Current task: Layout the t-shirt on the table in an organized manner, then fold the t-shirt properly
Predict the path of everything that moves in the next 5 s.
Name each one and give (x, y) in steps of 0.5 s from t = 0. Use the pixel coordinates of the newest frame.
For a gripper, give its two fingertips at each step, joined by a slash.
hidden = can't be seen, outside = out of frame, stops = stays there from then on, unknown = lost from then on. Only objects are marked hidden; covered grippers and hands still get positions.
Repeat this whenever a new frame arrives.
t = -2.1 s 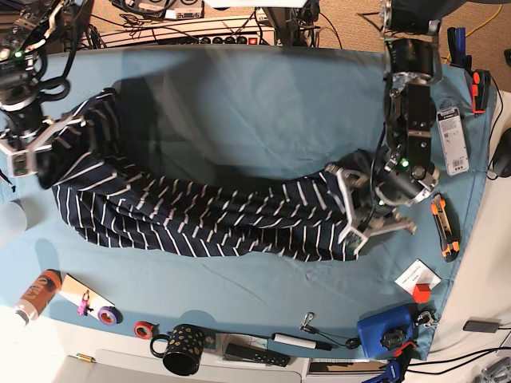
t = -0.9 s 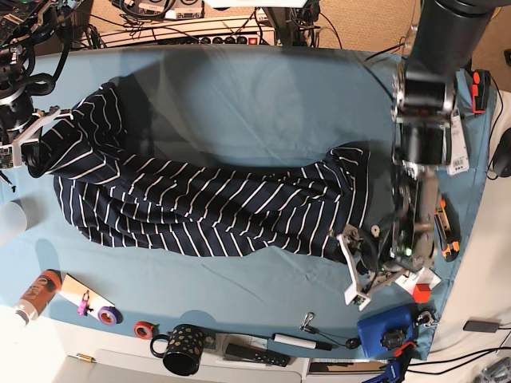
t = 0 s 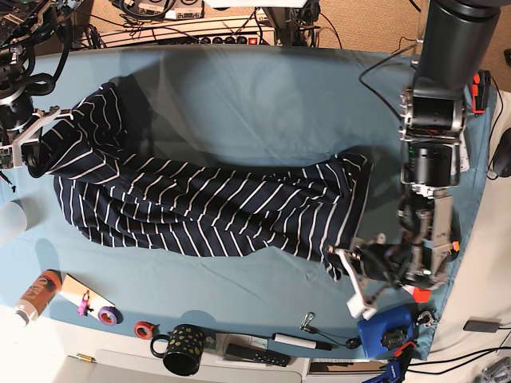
navy striped t-shirt: (197, 200) (200, 194) (207, 168) (209, 161) (209, 161) (209, 161) (209, 161) (207, 166) (208, 197) (211, 244) (208, 292)
robot's left gripper: (335, 261)/(332, 261) (387, 238)/(385, 237) (401, 142)/(398, 141) (413, 161)/(392, 145) (415, 153)/(394, 137) (408, 148)/(388, 132) (397, 139)/(380, 125) (386, 132)/(385, 131) (401, 221)/(400, 220) (384, 282)/(382, 281) outside
robot's right gripper: (40, 157)/(38, 157) (40, 166)/(38, 167) (56, 146)/(54, 147) (56, 147)/(54, 147) (56, 147)/(54, 147) (56, 147)/(54, 147) (56, 147)/(54, 147) (55, 157)/(53, 158) (44, 184)/(42, 184) (64, 265)/(62, 265) outside

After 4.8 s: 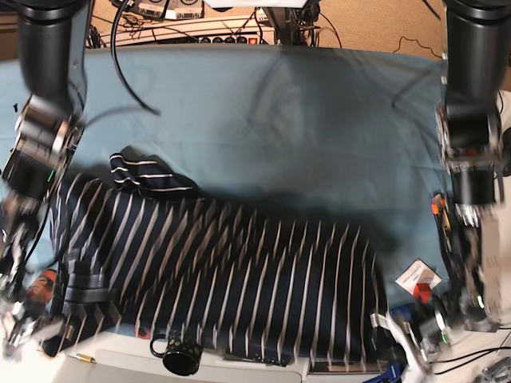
navy striped t-shirt: (213, 273) (201, 321) (216, 326) (213, 314) (254, 262) (270, 235) (269, 217) (268, 198) (266, 194) (263, 201) (262, 203)
robot's left gripper: (378, 359)/(376, 358) outside outside (422, 341)/(421, 340) (426, 253)/(425, 253) (452, 177)/(451, 178) (448, 138)/(447, 138) (446, 137)/(446, 137) (445, 135)/(445, 135) (446, 158)/(445, 158) (459, 198)/(457, 197)
robot's right gripper: (58, 340)/(56, 339) outside outside outside (68, 280)/(67, 280) (85, 182)/(83, 182) (106, 99)/(105, 99) (84, 89)/(82, 90) (71, 81)/(69, 82) (71, 85)/(69, 85) (71, 94)/(69, 94)

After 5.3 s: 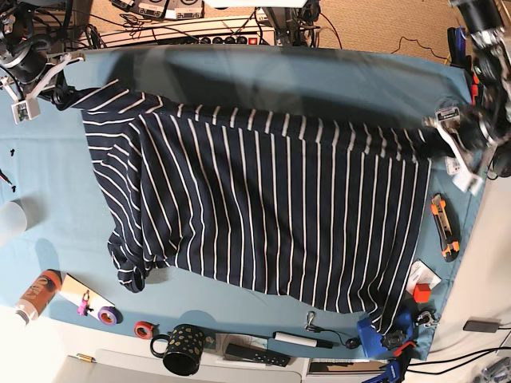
navy striped t-shirt: (261, 199) (266, 183) (266, 178) (266, 174) (267, 171) (267, 171) (267, 171) (246, 164) (236, 161) stops
robot's left gripper: (426, 157)/(425, 157) (419, 103)/(418, 102) (428, 91)/(426, 91) (438, 98)/(419, 91) (467, 156)/(448, 149) (468, 167)/(448, 160) (468, 171)/(448, 164) (468, 173)/(449, 166) (468, 173)/(449, 166) (469, 174)/(449, 167) (464, 175)/(444, 169)
robot's right gripper: (69, 92)/(67, 92) (93, 53)/(92, 54) (93, 44)/(91, 45) (92, 49)/(79, 52) (44, 113)/(32, 114) (94, 139)/(84, 139) (96, 136)/(95, 136) (52, 105)/(51, 105) (62, 69)/(53, 67) (15, 168)/(5, 164) (66, 217)/(56, 215)

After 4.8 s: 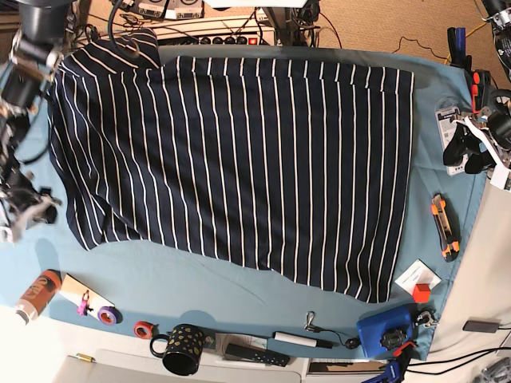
robot's left gripper: (468, 174)/(449, 167) (451, 172)/(432, 168) (453, 178)/(433, 173) (451, 177)/(431, 171) (443, 151)/(434, 148) (434, 93)/(424, 89) (509, 97)/(497, 96) outside/(509, 107) outside/(509, 107) outside/(504, 110) outside/(504, 110)
robot's right gripper: (57, 212)/(47, 210) (86, 216)/(82, 215) (48, 222)/(46, 221) (48, 229)/(39, 227) (22, 222)/(13, 221) (13, 147)/(7, 145) (47, 65)/(41, 62) (82, 53)/(76, 50) (100, 50)/(95, 48) (101, 44)/(91, 42) (118, 33)/(114, 33)

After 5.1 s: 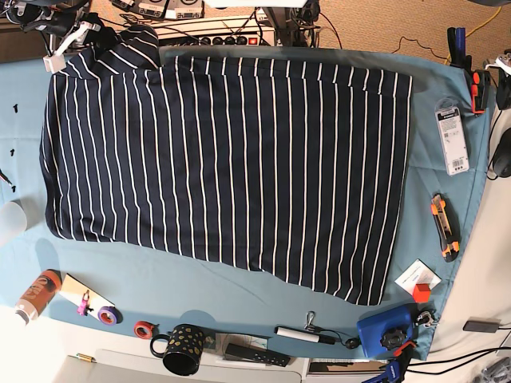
navy striped t-shirt: (229, 163) (229, 164) (229, 165) (229, 165) (229, 165) (229, 166) (228, 169) (227, 176) (227, 195) (229, 202) (231, 202)
robot's left gripper: outside/(504, 110) outside/(504, 111) (461, 110)/(439, 104) (428, 94)/(408, 92) (424, 100)/(405, 99) (413, 99)/(400, 96) (405, 100)/(404, 100) (417, 124)/(417, 124) (419, 159)/(418, 158) (405, 190)/(404, 190) (393, 200)/(393, 200)
robot's right gripper: (118, 36)/(115, 36) (92, 73)/(91, 73) (83, 80)/(83, 80) (83, 80)/(82, 80) (83, 80)/(82, 80) (83, 80)/(82, 80) (83, 80)/(82, 80) (67, 106)/(66, 106) (49, 133)/(48, 133) (45, 179)/(44, 179) (64, 191)/(63, 191)

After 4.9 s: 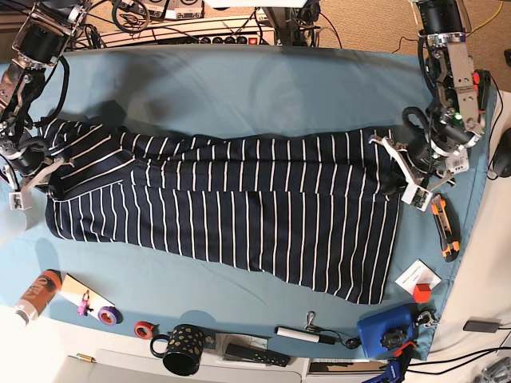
navy striped t-shirt: (231, 202) (231, 203) (231, 203) (231, 203) (231, 203) (231, 203) (231, 203) (231, 203) (231, 203) (229, 202) (220, 202)
robot's left gripper: (389, 197)/(388, 196) (395, 214)/(395, 213) (405, 214)/(385, 207) (436, 222)/(414, 216) (480, 164)/(459, 160) (468, 145)/(448, 141) (430, 148)/(411, 144) (406, 151)/(388, 147) (399, 149)/(381, 145) (382, 147)/(381, 146) (386, 158)/(385, 157)
robot's right gripper: (64, 190)/(64, 190) (63, 192)/(62, 192) (73, 194)/(61, 194) (36, 209)/(25, 208) (28, 126)/(20, 122) (57, 138)/(50, 134) (64, 133)/(56, 129) (64, 134)/(56, 130) (64, 134)/(56, 130) (60, 127)/(59, 127) (30, 132)/(29, 132)

